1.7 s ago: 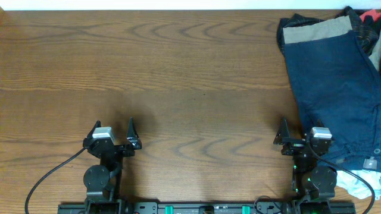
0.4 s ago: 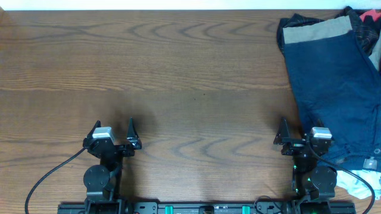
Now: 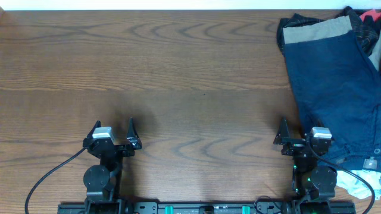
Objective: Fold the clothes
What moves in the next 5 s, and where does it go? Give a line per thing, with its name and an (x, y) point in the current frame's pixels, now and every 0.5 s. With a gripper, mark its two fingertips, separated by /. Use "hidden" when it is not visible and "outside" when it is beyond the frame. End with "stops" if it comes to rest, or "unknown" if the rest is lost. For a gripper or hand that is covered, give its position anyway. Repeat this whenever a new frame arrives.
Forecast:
navy blue shorts: (342, 100) (342, 100) (342, 100) (342, 100) (342, 100) (342, 100) (342, 100) (342, 100) (332, 97) (314, 100) (297, 108)
robot's left gripper: (100, 121)/(131, 120) (100, 121)/(131, 120) (100, 121)/(131, 120) (100, 121)/(131, 120) (102, 123)/(131, 120) (110, 135)/(138, 129) (122, 137)/(148, 131) (124, 139)/(149, 132) stops
robot's right gripper: (284, 117)/(317, 120) (284, 117)/(317, 120) (284, 117)/(317, 120) (283, 117)/(316, 120) (280, 121)/(311, 123) (284, 119)/(317, 123) (286, 126)/(315, 129) (313, 135)/(313, 135) (313, 93)/(313, 93) (251, 108)/(251, 108) (216, 125)/(237, 116)

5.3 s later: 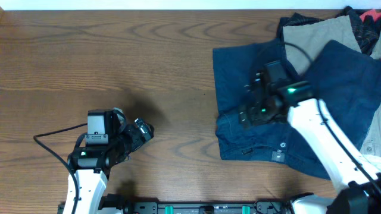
navy blue shorts: (295, 108) (295, 108) (294, 109) (292, 109) (223, 109) (169, 95) (169, 95) (169, 95) (168, 96) (167, 99) (167, 99)
robot's left gripper: (132, 142)/(153, 127) (172, 144)/(194, 138) (214, 152)/(233, 148) (218, 154)/(219, 154) (129, 98)/(130, 97) (109, 135)/(132, 117) (131, 170)/(151, 148) (145, 177)/(157, 152) (139, 167)/(142, 159) (137, 172)/(140, 166) (137, 172)/(140, 167)
robot's right gripper: (243, 119)/(271, 114) (272, 117)/(303, 119) (279, 119)/(310, 123) (280, 119)/(311, 123) (284, 119)/(315, 124) (280, 118)/(310, 124) (274, 111)/(301, 120) (270, 109)/(297, 120) (272, 114)/(297, 125) (255, 130)/(271, 137) (246, 127)/(258, 134)

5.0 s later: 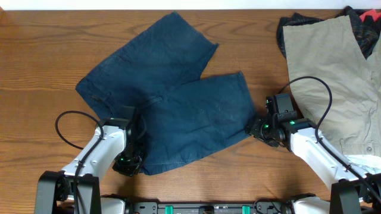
navy blue shorts: (167, 99) (167, 99) (179, 93) (207, 105) (207, 110) (208, 99) (202, 95) (200, 95) (200, 95) (200, 95) (192, 106)
robot's left gripper: (137, 172)/(140, 167) (137, 172)/(140, 167) (146, 158)/(146, 158) (157, 165)/(158, 164) (148, 152)/(149, 151) (139, 115)/(139, 115) (121, 99)/(131, 83) (117, 108)/(132, 90) (123, 117)/(139, 101) (140, 110)/(141, 109) (140, 126)/(140, 125)
robot's right gripper: (246, 127)/(258, 134) (249, 126)/(252, 128) (271, 126)/(271, 126) (299, 144)/(299, 144) (301, 124)/(301, 124) (276, 73)/(276, 73) (240, 52)/(261, 56) (240, 81)/(263, 87) (246, 81)/(271, 87) (248, 90)/(265, 94) (228, 103)/(228, 103)

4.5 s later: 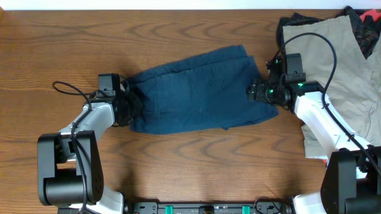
navy blue shorts: (200, 95) (192, 106) (184, 117) (189, 117) (189, 117) (201, 111) (199, 117) (199, 118) (198, 119) (202, 126) (215, 132)
robot's left gripper: (140, 110)/(141, 109) (140, 126)/(140, 125) (140, 109)/(140, 108) (141, 108)/(142, 108) (142, 108)/(143, 107) (178, 97)/(178, 97) (204, 98)/(210, 94) (166, 101)/(176, 94) (155, 108)/(165, 100) stops
robot's right gripper: (248, 90)/(265, 94) (228, 103)/(228, 103) (175, 137)/(175, 137) (218, 108)/(224, 107) (246, 112)/(248, 112) (230, 119)/(230, 119) (232, 126)/(244, 125) (254, 107)/(267, 108) (220, 125)/(224, 125) (219, 122)/(219, 122) (248, 152)/(248, 152)

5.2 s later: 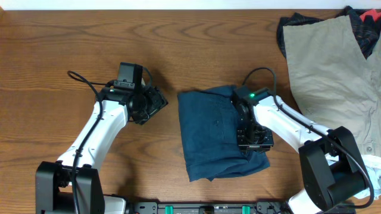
navy blue shorts: (220, 134) (212, 128) (204, 121) (179, 112) (101, 95) (96, 96) (96, 96) (80, 94) (66, 93) stops
robot's left gripper: (152, 112)/(167, 101) (163, 116)/(183, 105) (188, 114)/(195, 111) (137, 84)/(137, 84) (50, 102)/(58, 77) (115, 98)/(135, 85) (151, 107)/(153, 107) (122, 97)/(123, 97) (112, 90)/(132, 84) (153, 128)/(177, 129) (135, 137)/(164, 137)
robot's right gripper: (246, 152)/(259, 151) (259, 132)/(275, 135) (265, 127)/(281, 130) (265, 128)/(281, 131) (265, 128)/(281, 131) (265, 127)/(280, 130) (265, 127)/(280, 129) (265, 128)/(281, 131) (263, 126)/(282, 129) (255, 114)/(280, 120) (277, 116)/(304, 128)

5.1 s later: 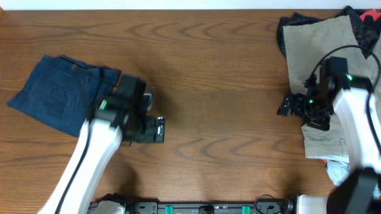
robot's left gripper: (134, 133)/(163, 135) (117, 130)/(150, 135) (115, 131)/(148, 137) (115, 131)/(148, 137) (115, 131)/(148, 137) (115, 131)/(148, 137) (115, 131)/(148, 137) (115, 131)/(148, 137) (103, 137)/(137, 137) (107, 135)/(137, 133) (104, 121)/(134, 120)
robot's right gripper: (279, 113)/(306, 124) (287, 112)/(319, 118) (290, 117)/(324, 122) (290, 121)/(324, 124) (276, 120)/(310, 116) (270, 122)/(302, 116) stops

